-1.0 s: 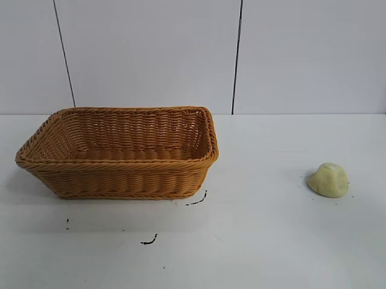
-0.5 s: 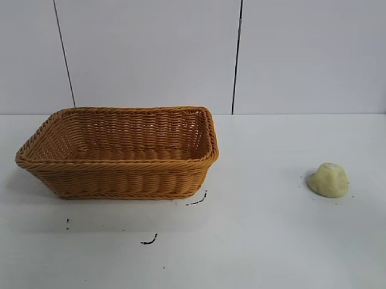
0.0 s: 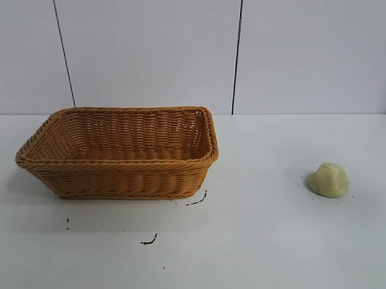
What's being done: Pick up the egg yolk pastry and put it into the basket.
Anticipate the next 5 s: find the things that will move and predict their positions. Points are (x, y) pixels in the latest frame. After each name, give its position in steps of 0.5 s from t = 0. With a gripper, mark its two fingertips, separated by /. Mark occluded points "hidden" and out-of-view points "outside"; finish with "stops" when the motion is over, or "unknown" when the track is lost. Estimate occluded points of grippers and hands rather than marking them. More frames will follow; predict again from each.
pale yellow egg yolk pastry: (329, 181) (329, 181) (329, 181) (329, 181) (329, 181) (329, 181) (329, 181) (330, 181) (335, 141) (341, 96) (308, 64)
robot's right gripper: outside outside (359, 99)/outside (329, 150)/(367, 152) (320, 169)/(356, 170) (307, 177)/(341, 177) (307, 182)/(340, 182) (313, 187)/(335, 186) (320, 177)/(330, 177) (327, 103)/(336, 103) (298, 71)/(307, 71)

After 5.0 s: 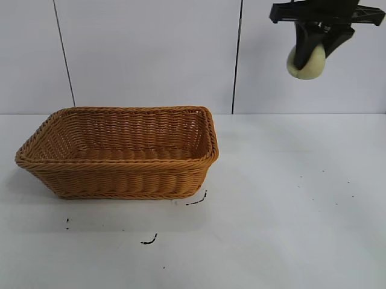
pale yellow egg yolk pastry: (306, 61) (226, 55) (149, 108) (151, 153) (149, 161) stops
robot's right gripper: (293, 69)/(302, 69) (213, 59)/(222, 58) (141, 112)/(150, 109) (138, 151)/(152, 146) (127, 122)/(159, 112) (184, 83)/(214, 77) (282, 77)/(313, 76) (288, 78)/(319, 79) (345, 65)/outside outside outside

